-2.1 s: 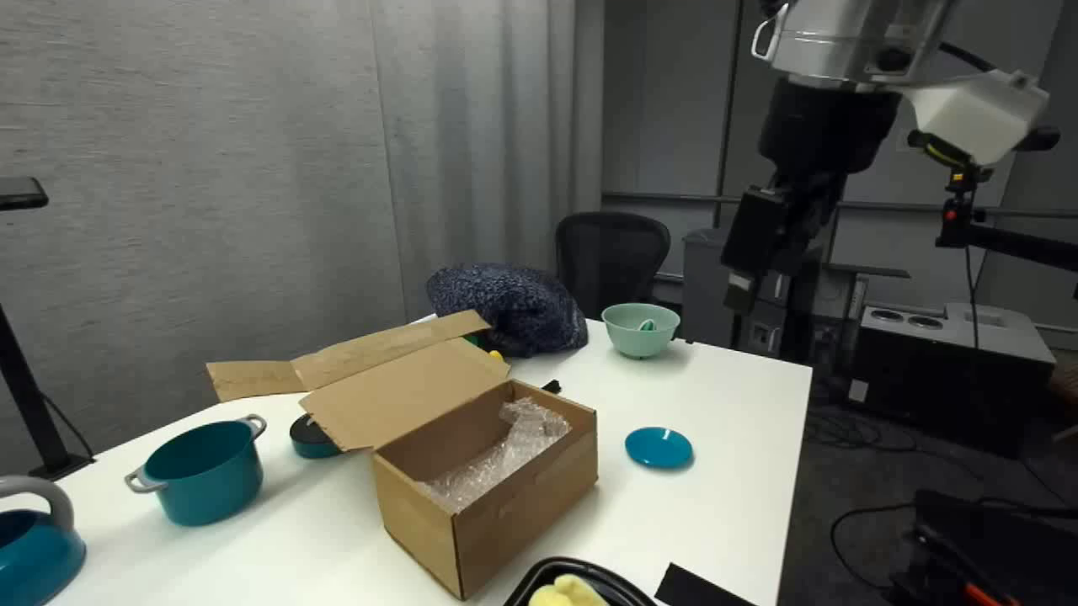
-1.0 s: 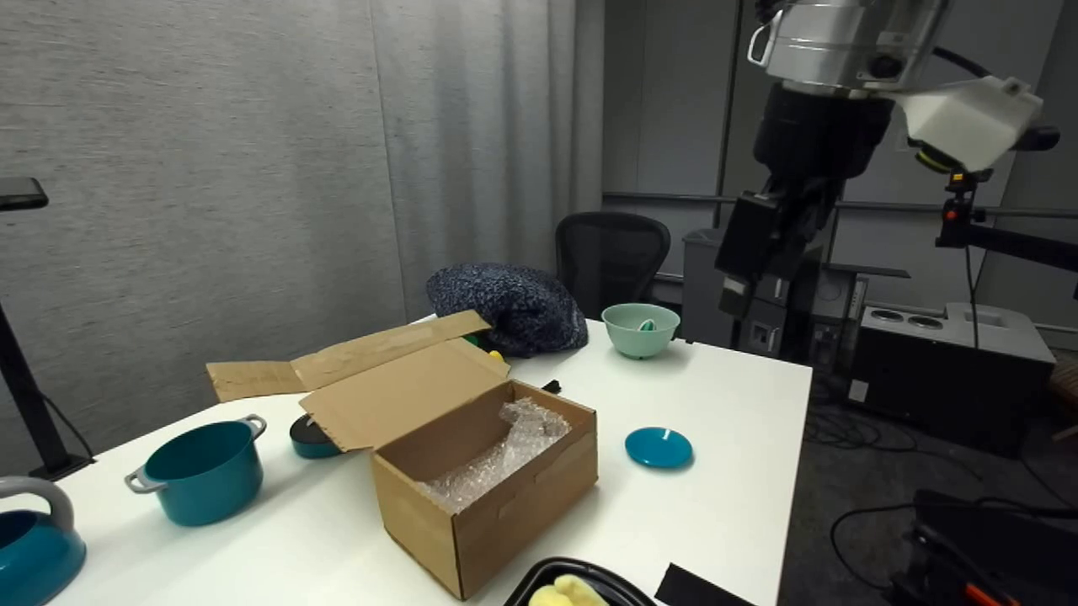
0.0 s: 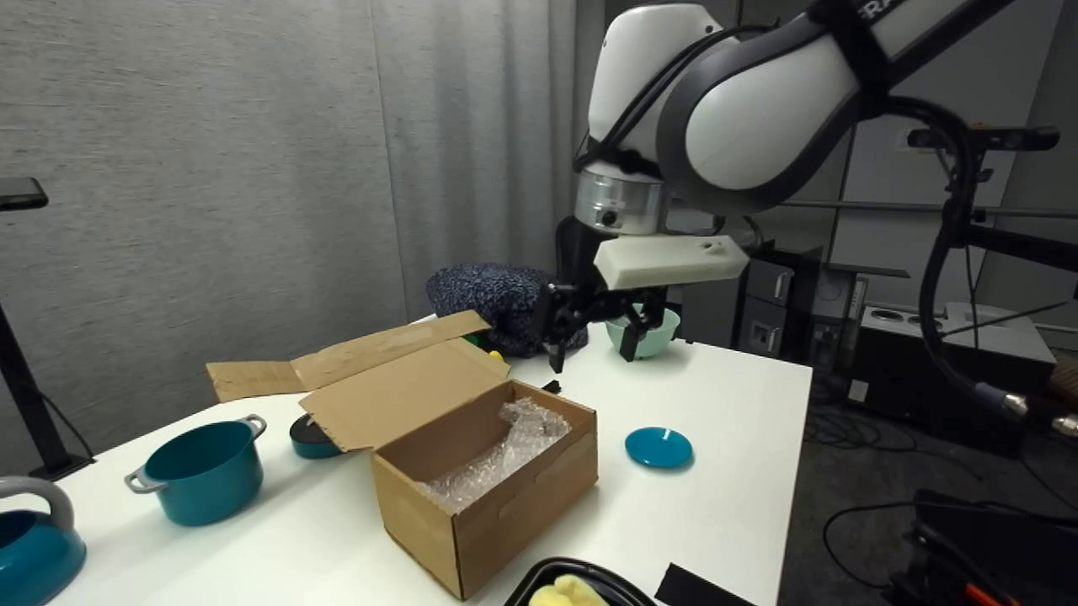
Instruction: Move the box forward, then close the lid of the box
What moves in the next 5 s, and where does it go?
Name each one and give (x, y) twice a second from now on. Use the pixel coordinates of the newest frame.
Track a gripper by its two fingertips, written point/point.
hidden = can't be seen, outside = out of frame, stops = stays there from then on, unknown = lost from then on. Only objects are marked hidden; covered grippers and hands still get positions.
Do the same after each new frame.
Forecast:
brown cardboard box: (448, 448) (448, 448) (448, 448) (448, 448) (444, 448) (435, 447) (413, 439) (396, 431) (456, 437) (516, 442) (556, 429)
yellow plush banana: (568, 596) (568, 596) (568, 596) (568, 596) (568, 596) (568, 596) (579, 595) (590, 594) (595, 594) (599, 594) (581, 596)
gripper: (625, 357)/(560, 368) (607, 404)/(541, 417) (612, 406)/(544, 414) (613, 432)/(545, 424) (591, 451)/(535, 440) (580, 467)/(559, 464) (586, 444)/(579, 443) (586, 411)/(579, 411) (638, 430)/(631, 428) (669, 447)/(662, 445) (690, 433)/(683, 432)

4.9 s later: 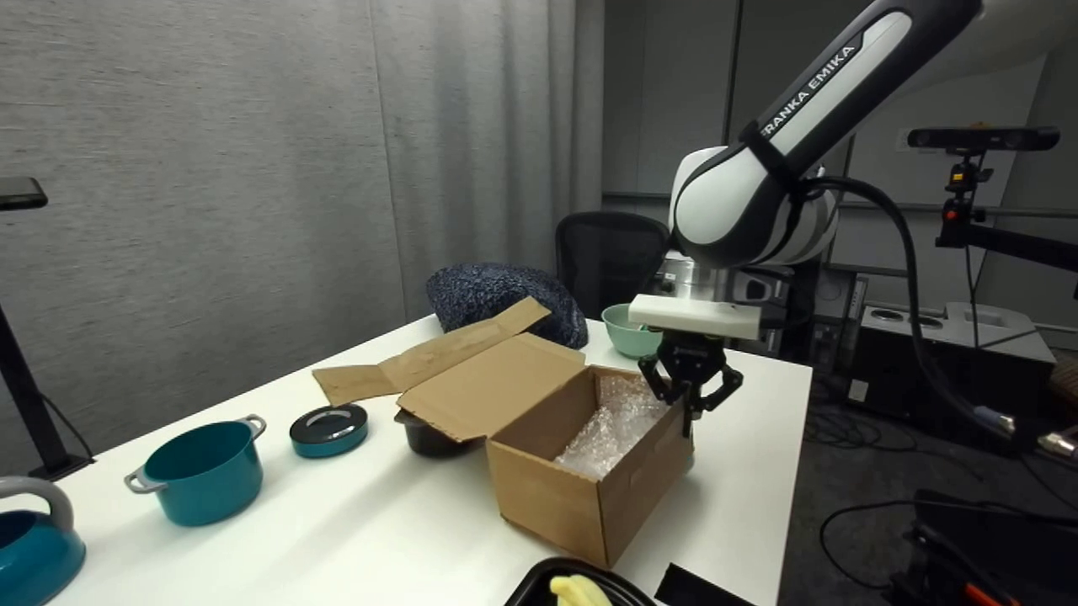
brown cardboard box: (554, 428) (567, 440) (579, 448) (587, 446) stops
gripper: (688, 434)/(681, 432) (710, 434)/(703, 433) (727, 446)/(719, 446) (728, 455)/(721, 453) (725, 456)/(718, 454) (734, 460)/(726, 458) (739, 469)/(701, 460) (722, 405)/(651, 395) (645, 295)/(583, 283) (596, 267)/(540, 250) (597, 271)/(541, 254)

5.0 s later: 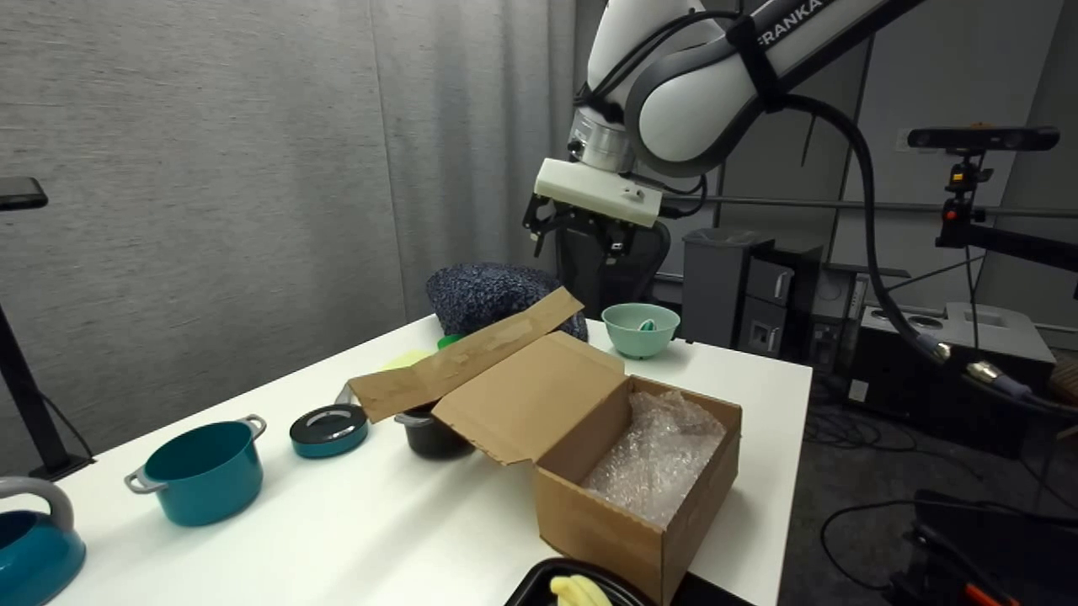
brown cardboard box: (593, 443) (593, 443) (593, 443) (593, 443) (593, 443) (593, 443) (594, 443) (594, 443) (598, 437) (606, 426) (609, 415)
gripper: (597, 271)/(541, 254) (572, 296)/(520, 274) (536, 302)/(483, 282) (521, 312)/(470, 295) (518, 328)/(469, 314) (531, 322)/(483, 311) (533, 336)/(485, 327) (542, 339)/(493, 336) (537, 338)/(517, 338) (520, 330)/(517, 330) (499, 307)/(497, 307)

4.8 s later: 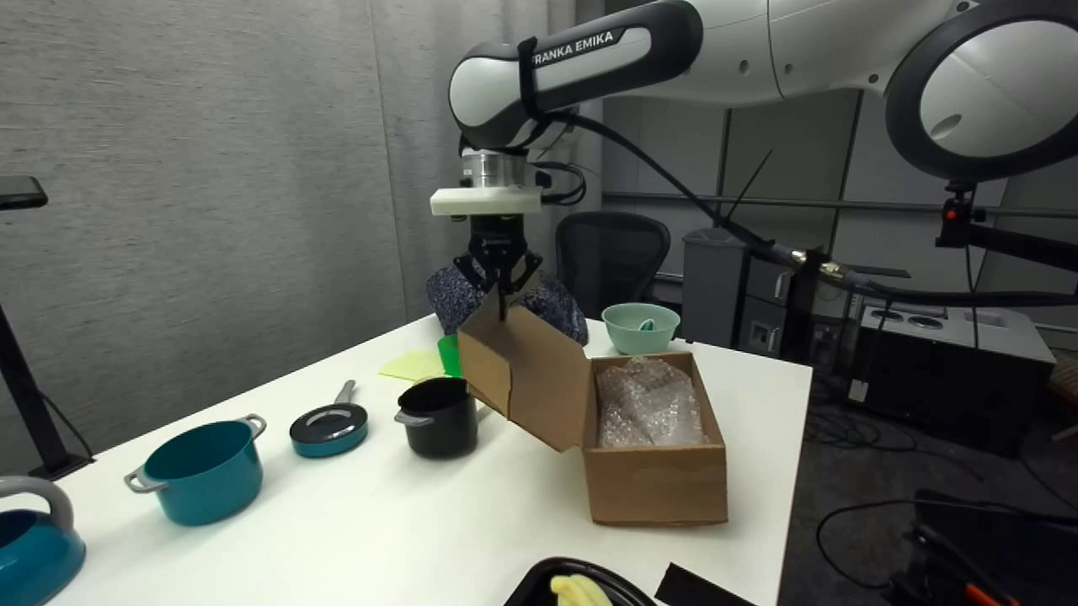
brown cardboard box: (613, 421) (604, 406) (595, 391) (586, 377) (583, 372) (584, 373) (592, 388) (614, 397) (640, 403) (661, 407) (665, 401)
gripper: (505, 318)/(503, 318) (502, 296)/(499, 296) (520, 269)/(517, 269) (520, 254)/(518, 254) (520, 254)/(518, 254) (520, 255)/(517, 255) (523, 270)/(520, 270) (548, 279)/(545, 279) (613, 271)/(610, 271) (654, 281)/(651, 282) (662, 283)/(641, 289)

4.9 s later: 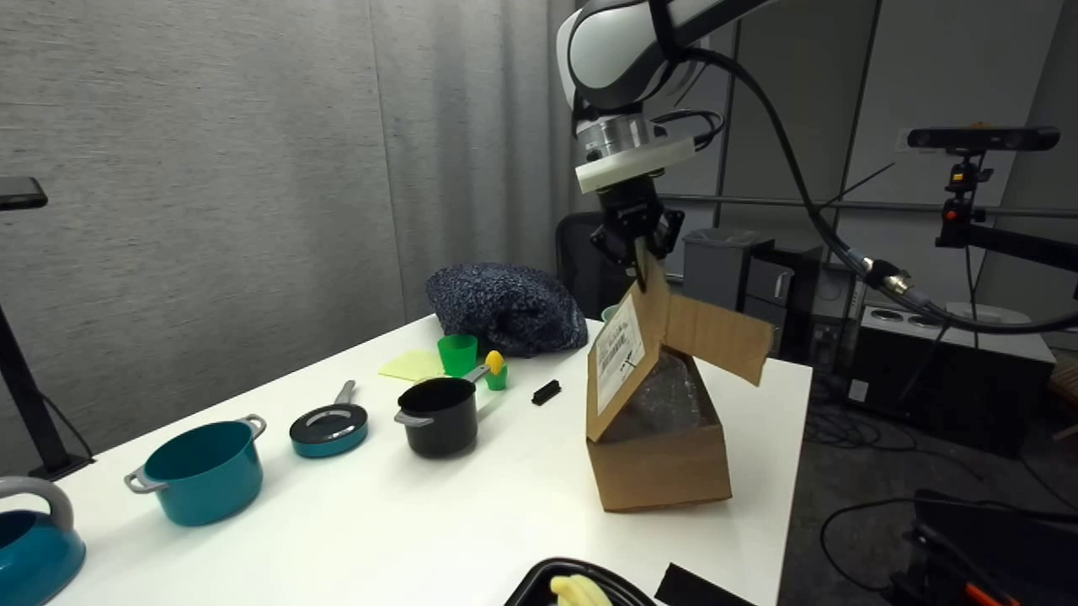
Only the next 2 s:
brown cardboard box: (664, 404) (670, 395) (672, 406) (674, 418) (675, 429)
gripper: (659, 285)/(648, 288) (671, 271)/(625, 286) (676, 246)/(617, 262) (643, 247)/(582, 251) (606, 270)/(548, 266)

